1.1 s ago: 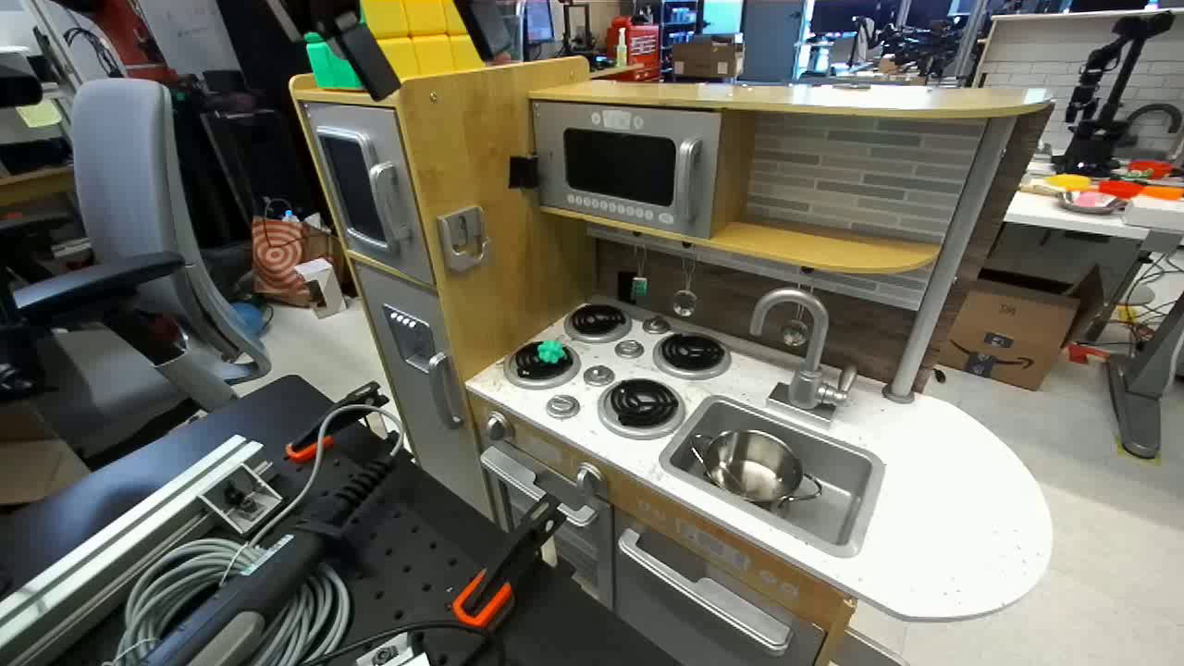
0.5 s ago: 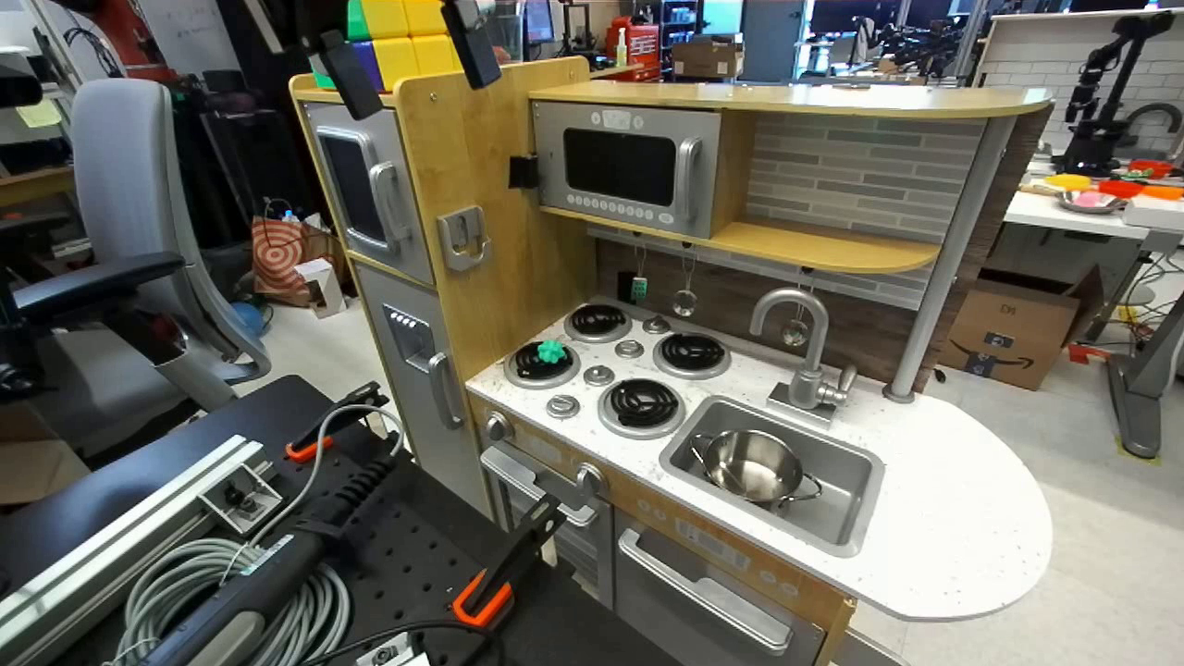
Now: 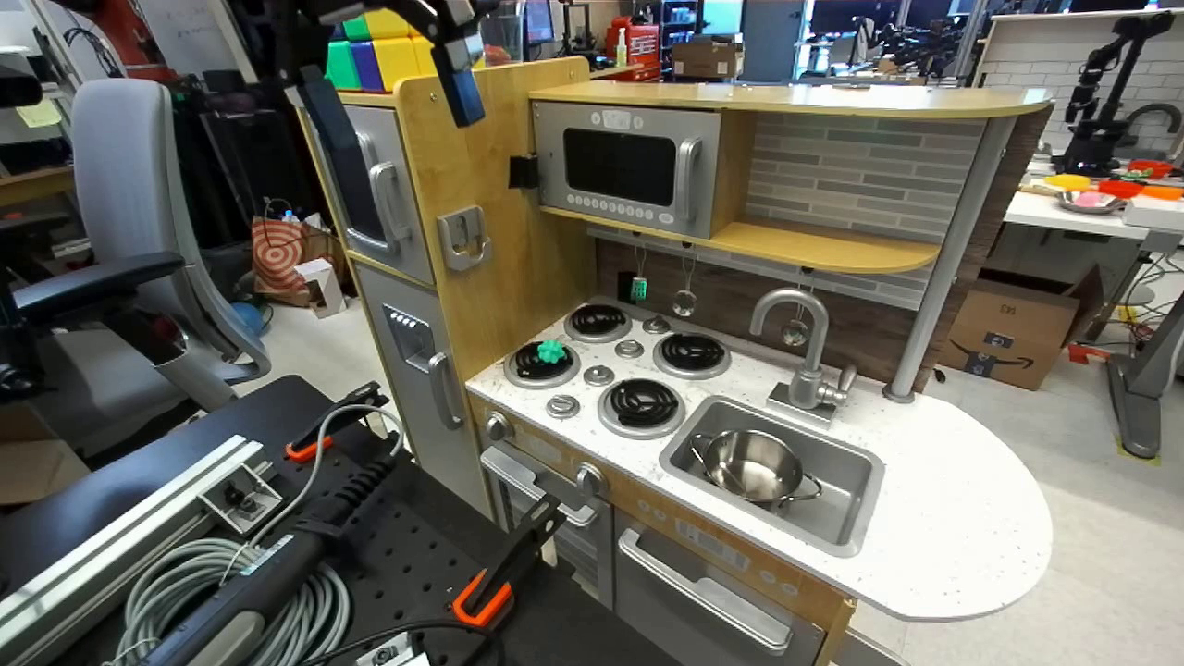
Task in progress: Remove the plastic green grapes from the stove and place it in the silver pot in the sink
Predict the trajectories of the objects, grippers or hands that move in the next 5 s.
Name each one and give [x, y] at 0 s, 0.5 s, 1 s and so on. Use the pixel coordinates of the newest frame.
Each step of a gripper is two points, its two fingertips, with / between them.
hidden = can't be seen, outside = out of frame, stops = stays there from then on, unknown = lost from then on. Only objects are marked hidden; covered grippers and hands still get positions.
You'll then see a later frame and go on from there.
gripper: [471, 121]/[353, 148] [488, 150]/[368, 175] [510, 185]/[413, 202] [566, 265]/[491, 284] [603, 286]/[542, 311] [584, 261]/[528, 285] [591, 310]/[539, 330] [588, 321]/[537, 341] [593, 324]/[542, 343] [555, 341]/[503, 357] [572, 326]/[522, 346]

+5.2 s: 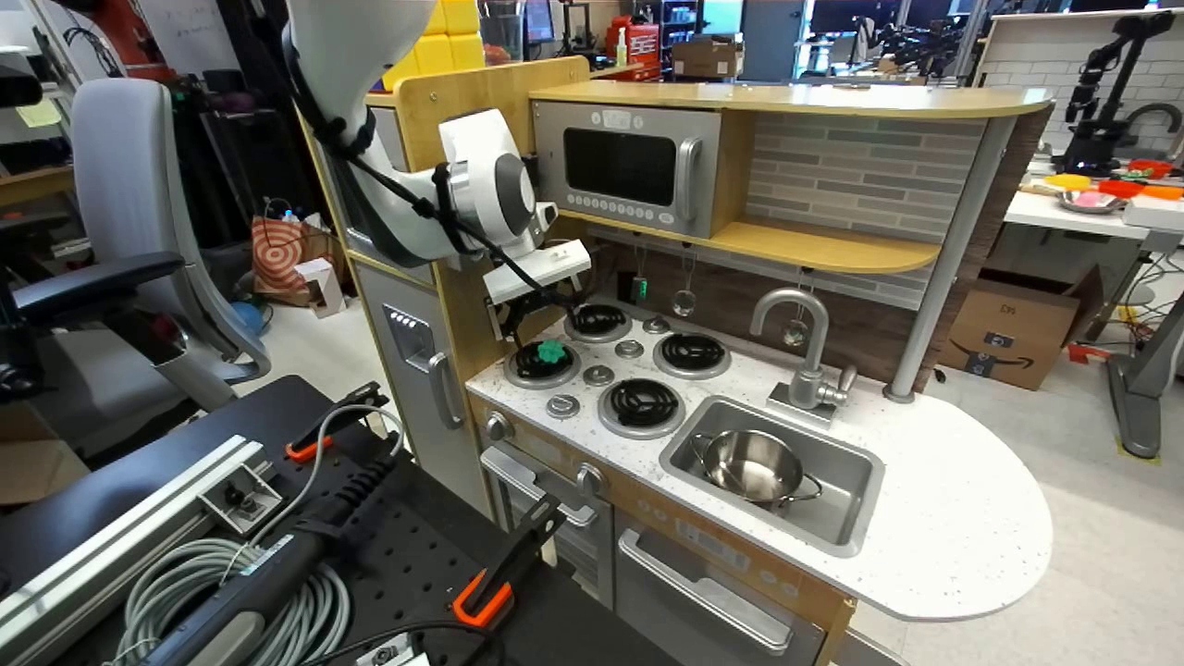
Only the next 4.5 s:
green plastic grapes: [549, 352] [549, 352] [559, 347] [626, 379] [729, 438] [791, 479] [779, 479] [748, 469] [738, 479] [753, 481]
gripper: [573, 326]/[525, 347] [578, 340]/[532, 361] [576, 354]/[553, 363] [628, 367]/[604, 376] [755, 458]/[721, 463] [836, 528]/[796, 524] [803, 471]/[769, 468] [764, 491]/[732, 488] [762, 474]/[714, 470] [758, 445]/[693, 452]

